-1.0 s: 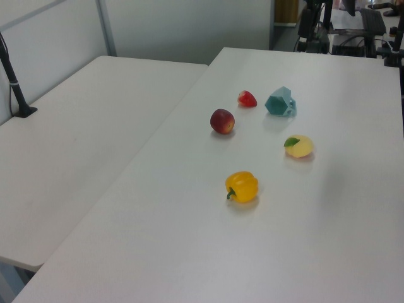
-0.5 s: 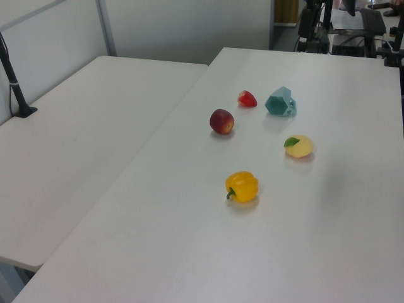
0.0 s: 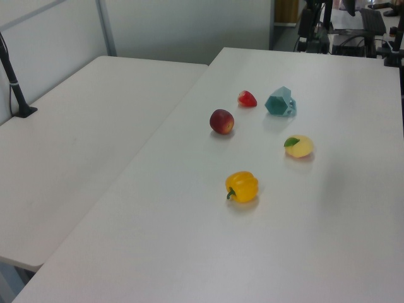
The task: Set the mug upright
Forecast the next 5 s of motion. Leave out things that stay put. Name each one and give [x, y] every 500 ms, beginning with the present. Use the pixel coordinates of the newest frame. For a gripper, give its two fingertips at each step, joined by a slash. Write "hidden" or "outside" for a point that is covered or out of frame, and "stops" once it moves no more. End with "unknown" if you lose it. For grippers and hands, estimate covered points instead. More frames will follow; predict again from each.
black robot gripper: [301, 51]/[304, 47] [301, 50]/[304, 47] [299, 49]/[301, 46] [287, 59]/[287, 55] [275, 77]/[271, 72] [268, 99]/[265, 94] [274, 111]/[271, 105] [279, 111]/[277, 106] [282, 104]/[280, 101] [282, 102]/[281, 99] [274, 104]/[273, 100]

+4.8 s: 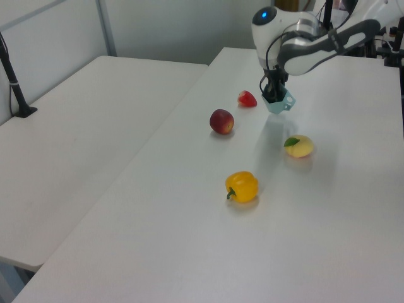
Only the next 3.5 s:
light teal faceted mug: [278, 100] [267, 114] [258, 129] [251, 137] [246, 139] stops
black robot gripper: [279, 100]/[277, 97] [266, 109]/[266, 106] [256, 121]/[257, 117] [250, 129]/[253, 124] [242, 123]/[247, 116] [252, 85]/[260, 78] [283, 45]/[295, 41] [299, 40]/[314, 35]

